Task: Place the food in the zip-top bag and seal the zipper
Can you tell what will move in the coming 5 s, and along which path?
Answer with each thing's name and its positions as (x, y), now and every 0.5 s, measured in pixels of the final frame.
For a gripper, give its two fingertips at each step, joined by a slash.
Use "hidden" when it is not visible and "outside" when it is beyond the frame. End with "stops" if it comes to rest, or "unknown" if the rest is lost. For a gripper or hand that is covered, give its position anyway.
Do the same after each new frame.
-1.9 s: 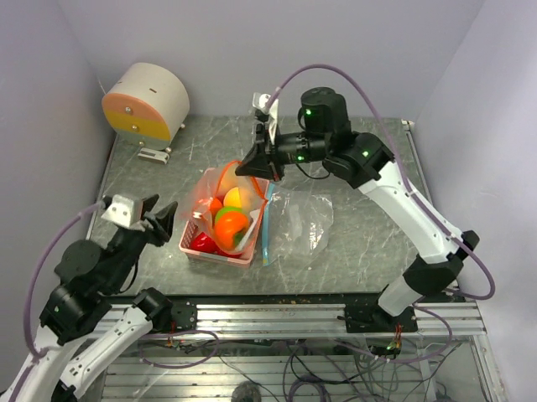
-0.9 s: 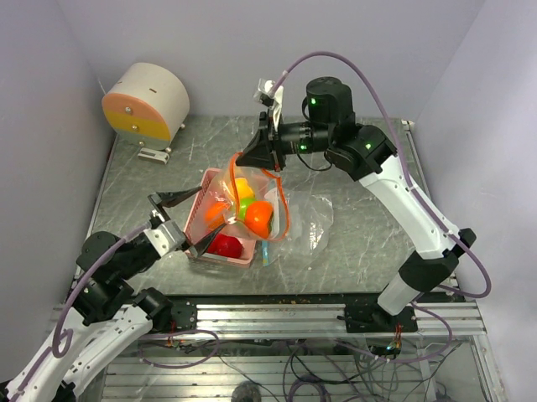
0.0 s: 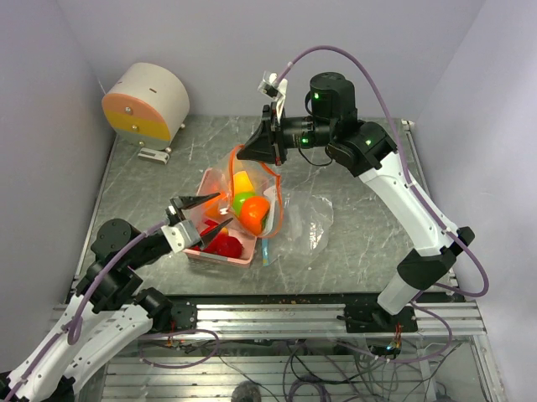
clear bag with orange zipper: (243, 193) (243, 193) (242, 193) (239, 203) (235, 205) (230, 216) (229, 217) (228, 218) (225, 220) (224, 222) (223, 224)
orange persimmon: (254, 214) (255, 212) (256, 209) (256, 210) (252, 214) (251, 213) (250, 211) (248, 212) (246, 212) (244, 214) (242, 217)
green apple: (246, 205) (244, 206) (239, 217) (239, 223) (236, 228) (236, 229) (235, 229) (233, 231) (230, 233) (227, 234) (223, 234)
yellow peach: (243, 184) (243, 185) (240, 200) (241, 213) (238, 215) hidden hidden (232, 216) (230, 218) (227, 220) (223, 223)
round orange: (216, 204) (216, 203) (214, 215) (214, 224) (212, 228) (211, 231) (209, 231) (207, 230) (206, 230) stops
robot's left gripper: (220, 194)/(233, 217) (226, 196)/(231, 206) (222, 195)/(222, 196) (210, 203)/(211, 204) (211, 209)/(212, 210) (211, 207)/(213, 208) (209, 207)/(210, 208) (208, 208)/(209, 209) (206, 211)/(206, 211) stops
robot's right gripper: (237, 155)/(237, 154) (236, 158)/(236, 157) (239, 161)/(239, 160) (254, 170)/(259, 164) (253, 187)/(256, 166) (214, 216)/(210, 193) (207, 212)/(205, 199) (202, 208)/(202, 206) (205, 209)/(205, 207) (207, 211)/(207, 206) (208, 213)/(207, 207)

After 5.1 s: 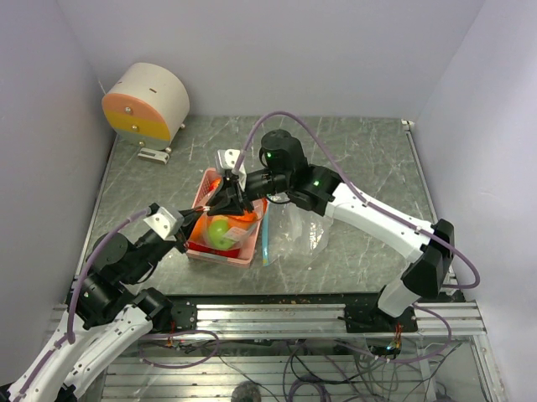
clear bag with orange zipper: (222, 224) (220, 223) (217, 222) (208, 219) (189, 215) (166, 217) (144, 226) (130, 241) (126, 245) stops
clear bag with blue zipper: (296, 224) (296, 224) (296, 224) (296, 224) (296, 224) (296, 224) (296, 224) (296, 224) (294, 224) (285, 191) (263, 187)
orange persimmon: (242, 218) (239, 214) (236, 211) (229, 206) (208, 200) (179, 201) (152, 207) (139, 221) (135, 224) (135, 224) hidden
green apple: (222, 234) (223, 233) (224, 232) (216, 231) (194, 229) (168, 230) (144, 234) (130, 246) hidden hidden hidden
yellow peach: (222, 224) hidden hidden (222, 228) (205, 230) (184, 235) (169, 242) (158, 252) stops
round orange: (201, 229) (201, 231) (201, 232) (195, 233) (173, 239) (156, 250) (151, 263) (140, 274) stops
robot's left gripper: (203, 208)/(203, 208) (204, 207)/(204, 207) (193, 204)/(193, 204) (165, 198)/(165, 198) (147, 196)/(147, 196) (109, 188)/(109, 188) (94, 203)/(96, 202) (85, 209)/(114, 193) (124, 187)/(160, 182) (173, 182)/(201, 188) (208, 181)/(230, 189)
robot's right gripper: (207, 213)/(206, 207) (205, 210)/(204, 208) (215, 204)/(215, 202) (235, 192)/(235, 191) (245, 188)/(245, 185) (242, 175)/(256, 148) (259, 172)/(283, 161) (274, 200)/(299, 193) (284, 210)/(287, 209) (286, 176)/(287, 175) (262, 172)/(263, 172)

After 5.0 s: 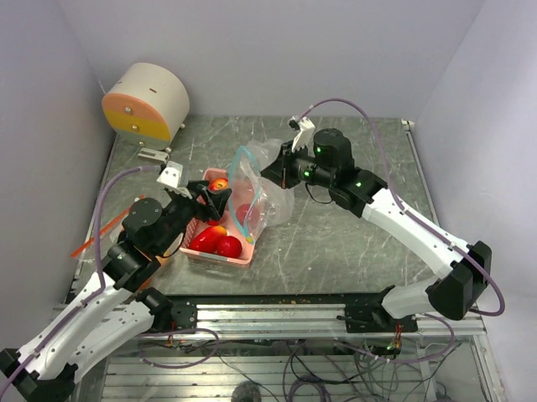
clear bag with blue zipper: (261, 187) (252, 185) (232, 181) (195, 181) (159, 188) (155, 190) (154, 190) (163, 191) (181, 197) (189, 200) (197, 204)
red pomegranate: (247, 216) (247, 216) (247, 216) (247, 216) (247, 216) (248, 218) (249, 221) (242, 201) (213, 199) (204, 193) (206, 200)
robot's left gripper: (209, 182)/(230, 189) (220, 187)/(236, 192) (212, 187)/(212, 187) (167, 187)/(167, 187) (139, 192)/(139, 192) (135, 197)/(135, 197) (134, 197)/(134, 197) (142, 196)/(142, 196) (164, 194)/(164, 194) (180, 196)/(180, 196) (187, 196)/(187, 196)
robot's right gripper: (262, 172)/(262, 172) (254, 172)/(254, 171) (260, 166)/(261, 165) (246, 175)/(255, 165) (225, 209)/(244, 197) (234, 218)/(256, 204) (237, 223)/(255, 209) (229, 205)/(247, 191) (205, 206)/(210, 185) (194, 192)/(204, 177) (191, 189)/(215, 172)

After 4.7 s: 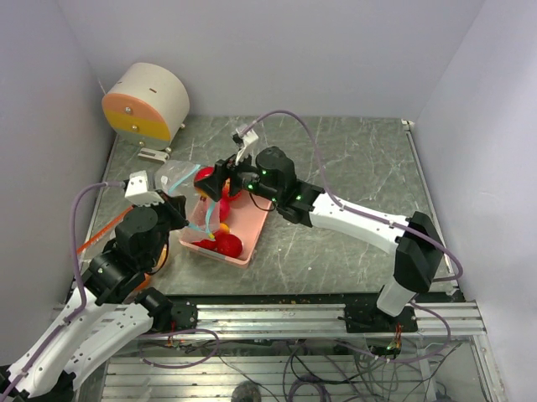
clear bag with blue zipper: (190, 201) (204, 207) (199, 205) (183, 200) (164, 193) (163, 206) (164, 218) (159, 215) (158, 214) (163, 214) (171, 213)
red pomegranate: (209, 182) (202, 217) (199, 216) (188, 210) (174, 203) hidden hidden (153, 227) (154, 227) (160, 226) (171, 222)
dark red apple: (229, 245) (229, 245) (229, 245) (229, 245) (229, 245) (229, 245) (229, 245) (230, 244) (236, 242) (224, 227) (200, 217)
robot's left gripper: (183, 197)/(183, 197) (191, 199)/(191, 199) (181, 200)/(181, 200) (174, 198)/(174, 198) (132, 199)/(132, 199) (142, 204)/(142, 204) (142, 206)/(142, 206) (133, 209)/(133, 209) (132, 209)/(132, 209) (137, 208)/(137, 208) (153, 202)/(153, 202)
robot's right gripper: (196, 182)/(214, 170) (191, 189)/(215, 172) (211, 186)/(236, 169) (199, 206)/(219, 193) (199, 188)/(202, 187) (190, 221)/(198, 199) (216, 212)/(234, 195) (222, 245)/(244, 229) (227, 249)/(244, 236) (221, 223)/(237, 209) (190, 232)/(192, 213)

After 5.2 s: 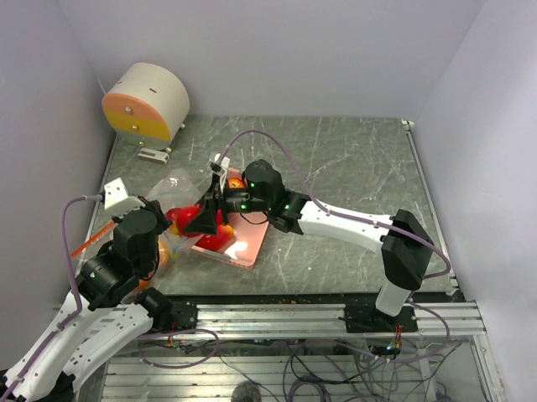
clear bag with blue zipper: (175, 212) (179, 208) (171, 214) (162, 217) (158, 218) (160, 218) (166, 218) (176, 215) (182, 213) (184, 213) (187, 216)
red pomegranate: (177, 221) (185, 220) (175, 231) (167, 233) (163, 234) (165, 234) (169, 234) (180, 230) (187, 227) stops
dark red apple: (191, 221) (192, 218) (165, 223) (151, 224) (147, 225) (150, 225) (155, 225) hidden hidden (175, 221) (175, 221)
red-yellow apple: (233, 189) hidden (233, 189) (233, 189) (232, 191) (235, 190) (229, 190) (199, 209) (194, 209) (205, 214) (203, 226)
round pinkish-red fruit: (220, 210) (220, 210) (220, 210) (220, 210) (219, 214) (221, 221) (223, 219) (225, 219) stops
robot's left gripper: (156, 201)/(156, 201) (165, 199)/(165, 199) (151, 201)/(151, 201) (134, 205)/(134, 205) (133, 206)/(133, 206) (133, 206)/(133, 206) (142, 205)/(142, 205) (159, 198)/(159, 198) (176, 198)/(176, 198) (174, 200)/(174, 200) (171, 200)/(171, 200)
robot's right gripper: (185, 226)/(192, 209) (172, 212)/(194, 191) (202, 213)/(223, 188) (214, 184)/(242, 174) (219, 195)/(246, 188) (230, 198)/(251, 192) (219, 194)/(238, 182) (192, 245)/(198, 223) (178, 212)/(200, 194) (198, 221)/(219, 200) (219, 223)/(231, 211)

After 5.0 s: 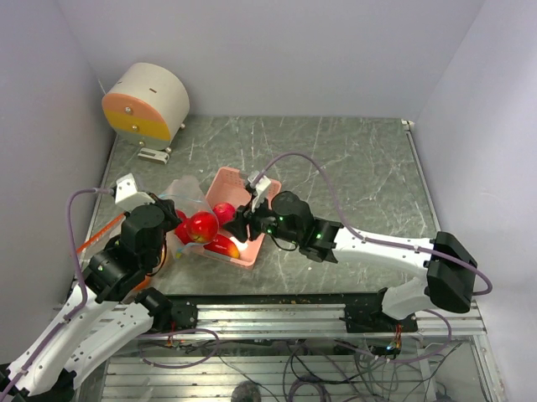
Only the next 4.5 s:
clear bag with blue zipper: (187, 216) (187, 217) (187, 217) (187, 217) (173, 218) (159, 218) (158, 219) (159, 219) (160, 218) (166, 215)
red pomegranate: (188, 230) (187, 231) (187, 232) (186, 232) (175, 233) (163, 235) (162, 236) (163, 237) (164, 236) (169, 234)
dark red apple: (175, 221) (175, 221) (173, 220) (171, 219) (158, 219) (145, 220) (144, 220) (145, 221) (146, 220) (154, 216)
red-yellow apple: (202, 227) (201, 229) (193, 218) (184, 207) (170, 207) (157, 208) (156, 209) (159, 209) (160, 208) (168, 205)
round pinkish-red fruit: (224, 214) (224, 214) (224, 214) (224, 214) (225, 215) (227, 217) (224, 204) (227, 209) (228, 207) (235, 188)
robot's left gripper: (171, 200)/(171, 200) (170, 200)/(170, 200) (175, 201)/(175, 201) (170, 201)/(170, 201) (136, 200)/(136, 200) (131, 204)/(131, 204) (135, 203)/(135, 203) (137, 203)/(137, 203) (136, 203)/(136, 203) (147, 197)/(147, 197)
robot's right gripper: (223, 224)/(232, 215) (214, 242)/(217, 238) (189, 211)/(192, 207) (209, 216)/(218, 206) (214, 211)/(241, 197) (218, 222)/(242, 209) (228, 224)/(245, 213) (215, 213)/(238, 198) (217, 214)/(236, 202) (227, 200)/(245, 185)

